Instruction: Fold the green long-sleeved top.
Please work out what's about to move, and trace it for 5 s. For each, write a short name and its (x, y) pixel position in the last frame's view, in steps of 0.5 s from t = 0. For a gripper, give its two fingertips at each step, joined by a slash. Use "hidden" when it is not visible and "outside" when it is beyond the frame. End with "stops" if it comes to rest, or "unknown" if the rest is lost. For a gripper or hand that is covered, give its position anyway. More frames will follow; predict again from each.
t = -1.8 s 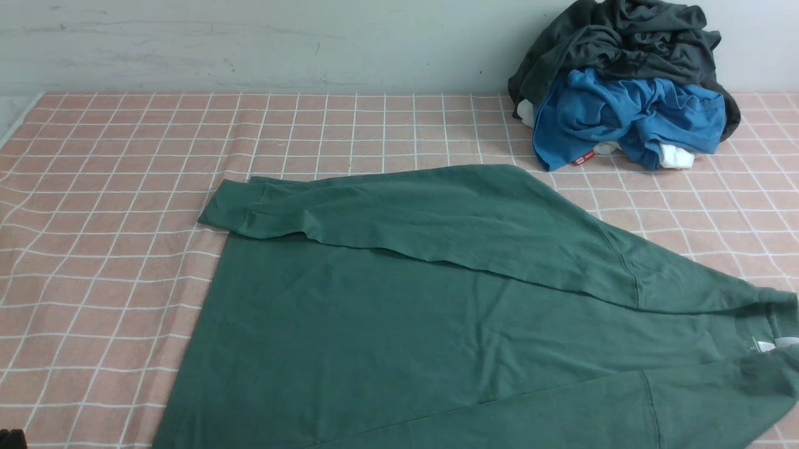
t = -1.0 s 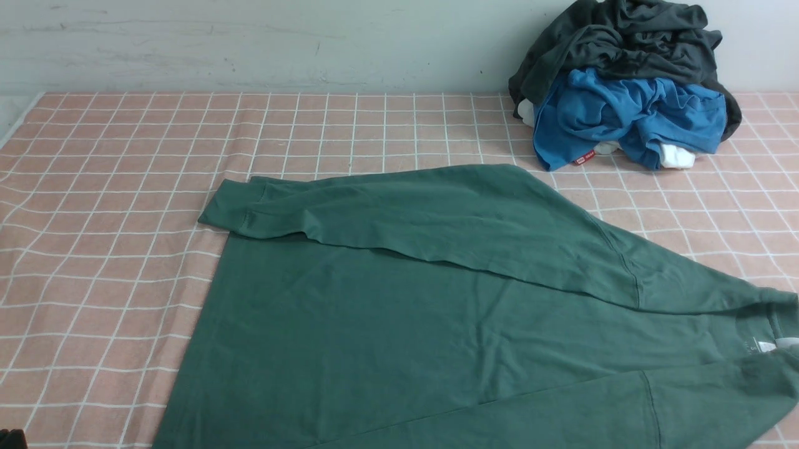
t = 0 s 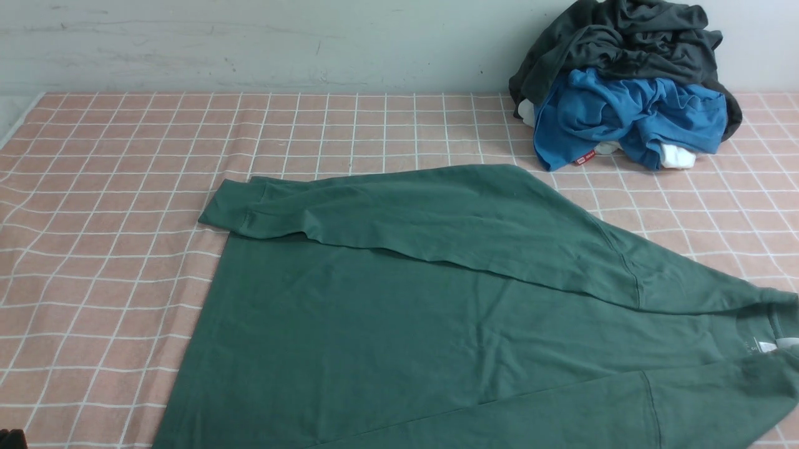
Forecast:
robot's left gripper: (19, 445)/(19, 445) (13, 445)/(13, 445) (37, 401)/(37, 401) outside (70, 383)/(71, 383) outside outside outside (266, 258)/(266, 259) (287, 263)/(300, 277) (236, 220)/(263, 238)
robot's right gripper: outside outside outside outside (786, 299)/(786, 299) outside outside outside (715, 389)/(715, 389) (726, 387)/(726, 387) (700, 396)/(711, 393)

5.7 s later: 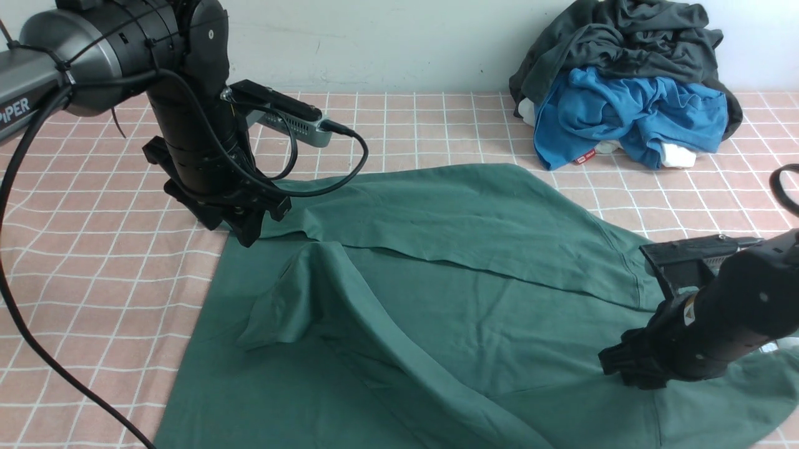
robot's left gripper: (219, 223)/(248, 238) (211, 259)/(240, 273) (228, 269)/(257, 275) (255, 309)/(283, 312) (297, 302)/(314, 305) (290, 273)/(290, 273) (241, 249)/(241, 249) (229, 228)/(251, 239) (165, 198)/(206, 204) (191, 199)/(227, 197) (220, 206)/(229, 206)
robot's right gripper: (634, 378)/(666, 373) (676, 388)/(679, 387) (740, 408)/(744, 407) (776, 442)/(780, 441) outside (798, 419)/outside (779, 398)/(783, 397) (765, 379)/(790, 373) (747, 266)/(792, 259) (703, 276)/(744, 269) (699, 284)/(738, 277)

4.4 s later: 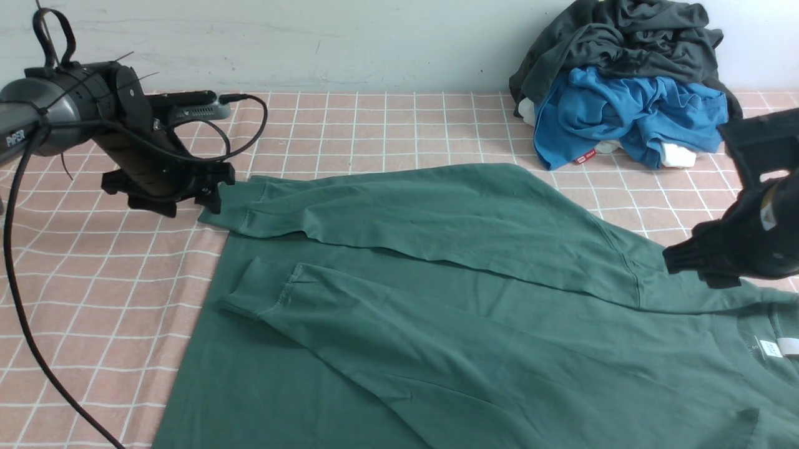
green long-sleeved top: (454, 329) (454, 328) (454, 325) (452, 320) (452, 318) (453, 319) (462, 323) (472, 329) stops
robot's left gripper: (181, 207)/(217, 204) (216, 209)/(232, 209) (242, 160)/(244, 160) (225, 127)/(228, 127) (224, 129)/(226, 129) (231, 128)/(233, 128) (244, 139)/(247, 139) (225, 262)/(227, 262) (257, 339)/(260, 339) (222, 369)/(253, 377) (259, 379)/(260, 380)
robot's right gripper: (709, 267)/(750, 260) (699, 284)/(738, 277) (689, 270)/(727, 262) (647, 256)/(679, 253) (627, 279)/(652, 275) (634, 277)/(636, 276) (680, 242)/(682, 242) (689, 234)/(690, 234) (672, 238)/(686, 236) (687, 197)/(714, 193) (652, 119)/(682, 112)

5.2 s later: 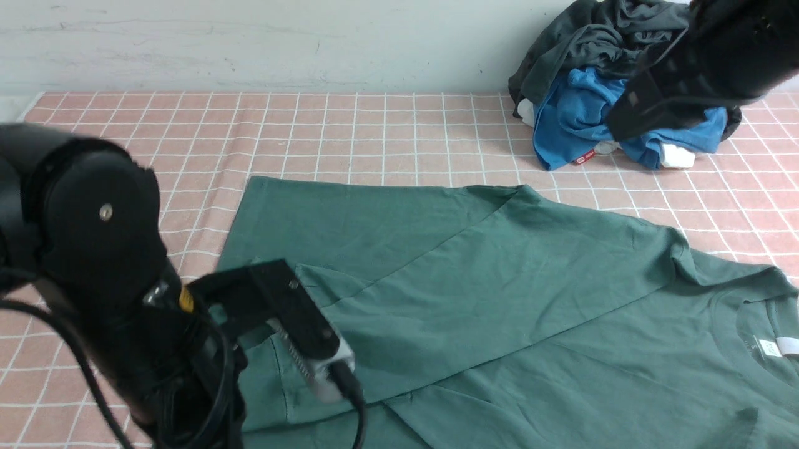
green long-sleeved top: (474, 332) (474, 332) (474, 332) (474, 332) (474, 332) (472, 333) (468, 335) (468, 335) (464, 322) (449, 276) (467, 266)
robot's left gripper: (234, 442)/(234, 442) outside outside outside outside outside outside outside (167, 400)/(168, 402) (192, 190)/(194, 192) (241, 162)/(243, 165)
robot's right gripper: (616, 127)/(645, 117) (656, 445)/(681, 422) outside outside outside outside outside outside (691, 376)/(691, 374) (658, 220)/(659, 219) (632, 208)/(635, 205)

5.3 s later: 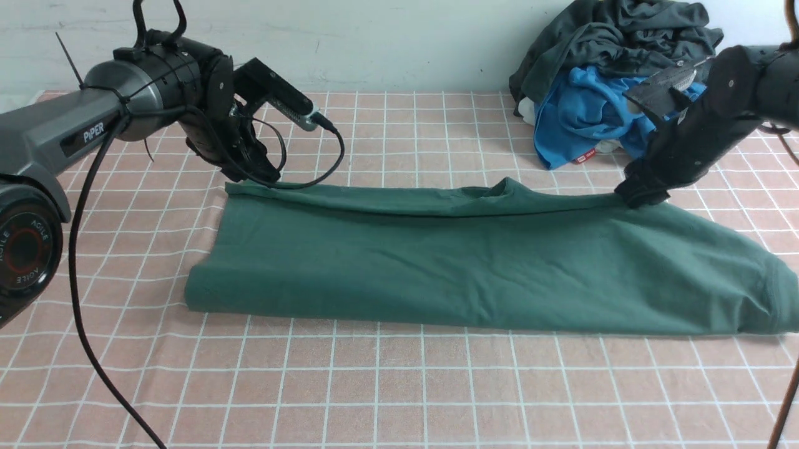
green long-sleeved top: (479, 259) (479, 259) (479, 258) (479, 257) (477, 261) (477, 262) (474, 262) (504, 249) (480, 250) (439, 264) (437, 267)
robot's left gripper: (231, 157)/(248, 170) (195, 148)/(220, 160) (227, 182)/(227, 182) (261, 270)/(261, 270) (248, 317)/(248, 317) (248, 317)/(248, 317) (248, 317)/(248, 317) (223, 264)/(223, 264) (163, 157)/(163, 158) (143, 145)/(143, 145) (118, 133)/(118, 133)
robot's right gripper: (630, 201)/(652, 188) (532, 227)/(551, 215) (541, 153)/(556, 151) (627, 127)/(645, 123) (719, 292)/(738, 289) (753, 304)/outside (747, 305)/(771, 307) outside (536, 90)/(539, 88) (344, 240)/(350, 237) (329, 205)/(368, 182)

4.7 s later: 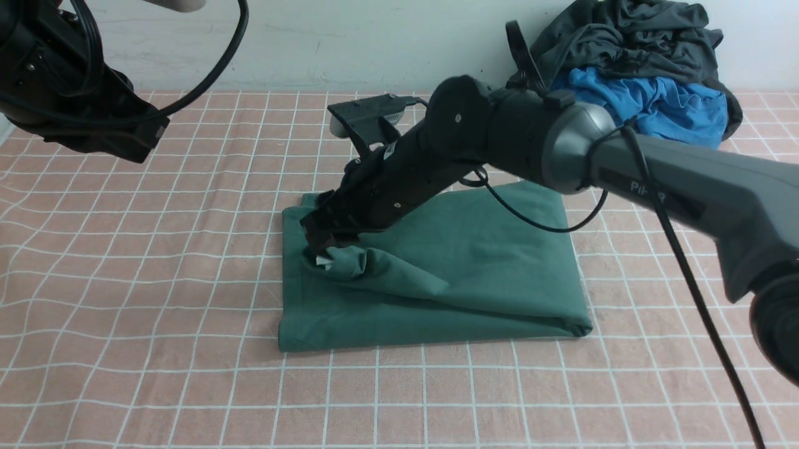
robot's left gripper: (141, 149)/(142, 149) (66, 192)/(66, 192) outside outside stops
robot's right gripper: (312, 239)/(336, 230) (396, 194)/(433, 171) (348, 309)/(380, 289) (326, 168)/(367, 143) (596, 240)/(622, 210) (773, 321)/(776, 317) (774, 348)/(774, 348) outside outside stops

